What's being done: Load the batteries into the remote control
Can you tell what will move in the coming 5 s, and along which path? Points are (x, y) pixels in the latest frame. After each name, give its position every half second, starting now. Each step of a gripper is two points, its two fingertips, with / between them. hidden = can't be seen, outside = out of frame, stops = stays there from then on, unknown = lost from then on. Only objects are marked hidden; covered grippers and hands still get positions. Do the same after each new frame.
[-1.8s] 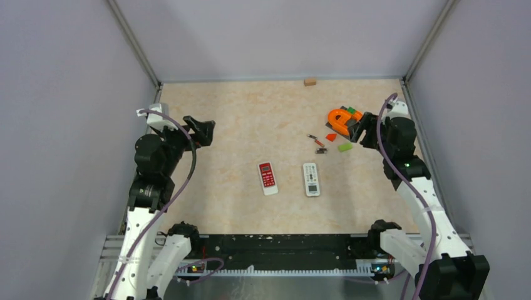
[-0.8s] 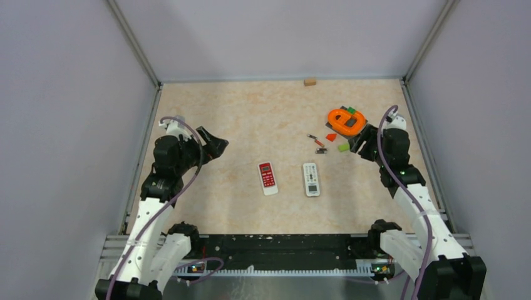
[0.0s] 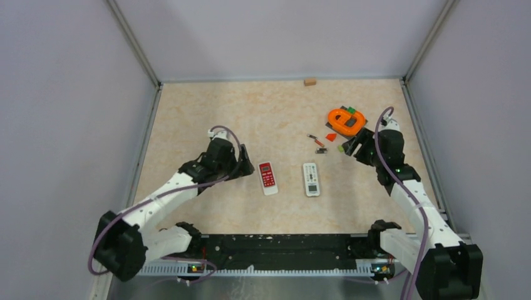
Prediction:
red and white remote control: (267, 178) (267, 178) (268, 178) (268, 179) (271, 163) (278, 144) (277, 141) (273, 141) hidden hidden (254, 128)
robot's left gripper: (231, 174)/(253, 168) (255, 173)/(277, 169) (260, 175)/(276, 172) (258, 173)/(271, 171) (267, 149)/(279, 147) (279, 135)/(287, 134) (278, 132)/(284, 131) (253, 134)/(272, 130) (257, 142)/(273, 137) (266, 145)/(269, 144) (249, 130)/(251, 129)
robot's right gripper: (344, 145)/(357, 151) (339, 154)/(353, 161) (335, 157)/(346, 163) (330, 158)/(342, 163) (297, 163)/(309, 165) (275, 150)/(282, 151) (269, 150)/(271, 149) (263, 149)/(273, 146) (264, 156)/(275, 150) (264, 160)/(276, 153) (272, 148)/(288, 145)

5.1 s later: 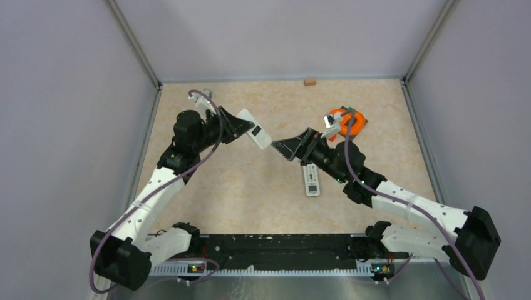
red and white remote control: (254, 128) (255, 124) (256, 125) (264, 129) (259, 123) (256, 128) (256, 141) (248, 146) (240, 158) (249, 148) (263, 144)
white battery cover: (264, 141) (266, 136) (268, 138) (276, 143) (271, 136) (268, 140) (266, 152) (258, 159) (252, 166) stops
robot's left gripper: (251, 125)/(253, 123) (253, 120)/(254, 118) (255, 120)/(256, 118) (261, 123)/(261, 121) (257, 119)/(257, 117) (254, 124)/(255, 122) (252, 135)/(254, 133) (245, 142)/(247, 140) (231, 151)/(234, 149) (253, 139)/(255, 138) (264, 138)/(264, 139)
robot's right gripper: (273, 142)/(285, 144) (268, 133)/(271, 137) (268, 130)/(269, 133) (275, 138)/(275, 138) (267, 131)/(268, 134) (263, 137)/(264, 142) (264, 146)/(265, 151) (266, 155)/(268, 162) (273, 159)/(279, 164) (271, 149)/(281, 151) (273, 156)/(277, 153)

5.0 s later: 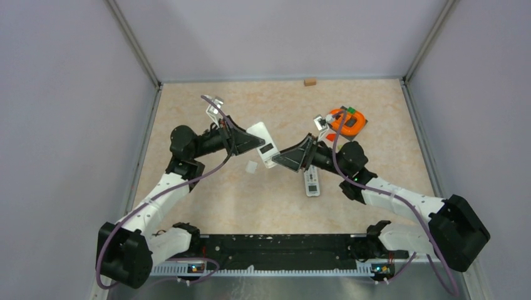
red and white remote control: (264, 144) (262, 144) (260, 150) (260, 153) (239, 137) (234, 138) (237, 140) (238, 139) (239, 140) (246, 138) (251, 136)
orange-red battery: hidden hidden hidden hidden hidden (319, 143) (319, 143) (317, 142) (304, 140) (286, 138) (280, 133)
robot's left gripper: (264, 138)/(264, 140) (264, 137)/(264, 141) (262, 147)/(262, 149) (262, 147)/(262, 149) (238, 132)/(241, 132) (234, 135)/(238, 134) (238, 136)/(241, 136) (238, 135)/(241, 134) (238, 136)/(241, 135) (244, 133)/(247, 133) (255, 135)/(257, 135)
robot's right gripper: (273, 156)/(276, 153) (272, 154)/(273, 153) (271, 157)/(272, 156) (269, 161)/(271, 156) (288, 140)/(299, 139) (306, 139)/(319, 135) (316, 144)/(325, 140) (318, 143)/(319, 143) (305, 145)/(306, 145) (283, 135)/(284, 135) (271, 142)/(272, 141)

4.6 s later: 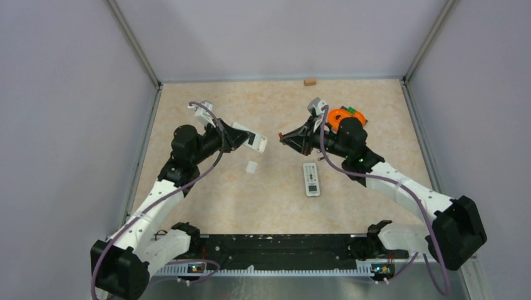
red and white remote control: (248, 138) (252, 136) (256, 133) (253, 129) (251, 125) (248, 121) (247, 119) (246, 118) (245, 116) stops
orange-red battery: (281, 138) (280, 131) (278, 124) (274, 120) (270, 116) (266, 114) (263, 116) (262, 116) (262, 114) stops
robot's left gripper: (248, 133)/(250, 133) (257, 136)/(258, 136) (255, 128)/(256, 128) (252, 119)/(251, 118) (248, 116)/(247, 115) (247, 116)/(246, 114) (246, 114)/(245, 112) (245, 113)/(244, 111) (245, 112)/(243, 110) (244, 110)/(243, 109) (242, 108)/(241, 106)
robot's right gripper: (281, 137)/(282, 137) (269, 143)/(270, 142) (277, 124)/(278, 123) (272, 119)/(273, 118) (269, 114)/(271, 113) (264, 114)/(267, 114) (261, 115)/(265, 115) (263, 114)/(265, 114) (263, 112)/(266, 112) (262, 109)/(271, 110) (275, 103)/(288, 112)

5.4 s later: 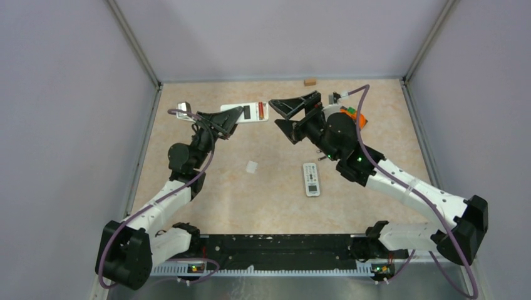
red and white remote control: (244, 113) (246, 114) (246, 114) (246, 114) (246, 114) (249, 112) (250, 113) (251, 114) (252, 116) (251, 115) (253, 122)
orange-red battery: (261, 110) (262, 112) (262, 113) (263, 113) (263, 113) (265, 112) (266, 113) (267, 115) (268, 116) (267, 116) (267, 124)
robot's right gripper: (271, 101)/(276, 119) (263, 98)/(264, 116) (263, 98)/(263, 113) (263, 100)/(262, 111) (263, 102)/(263, 111) (266, 102)/(266, 108) (267, 104)/(268, 109) (268, 108)/(271, 110) (268, 109)/(273, 110) (271, 111)/(284, 118) (270, 116)/(275, 119)

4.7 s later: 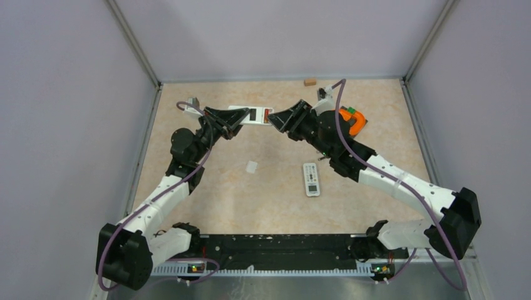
red and white remote control: (251, 115) (255, 129) (259, 142) (261, 148) (261, 148) (261, 149) (261, 149) (261, 149) (261, 150) (259, 148) (254, 147)
orange-red battery: (266, 116) (268, 132) (270, 148) (271, 155) (271, 155) (272, 156) (272, 156) (272, 156) (272, 157) (271, 154) (266, 151)
black battery: hidden hidden (312, 136) (312, 136) (312, 136) (312, 137) (312, 138) (312, 141) (312, 144) (309, 144) (290, 142)
robot's left gripper: (249, 111)/(248, 108) (250, 115)/(250, 113) (258, 139)/(259, 139) (260, 143)/(261, 143) (260, 143)/(261, 143) (260, 143)/(261, 142) (261, 144)/(262, 143) (261, 144)/(262, 143) (261, 144)/(262, 144) (259, 143)/(260, 142) (252, 144)/(253, 142)
robot's right gripper: (269, 116)/(276, 120) (272, 118)/(283, 124) (315, 137)/(326, 141) (307, 133)/(320, 133) (308, 125)/(317, 126) (311, 132)/(315, 132) (310, 136)/(315, 134) (308, 140)/(316, 139) (310, 142)/(314, 142) (313, 145)/(313, 145) (290, 133)/(290, 133)

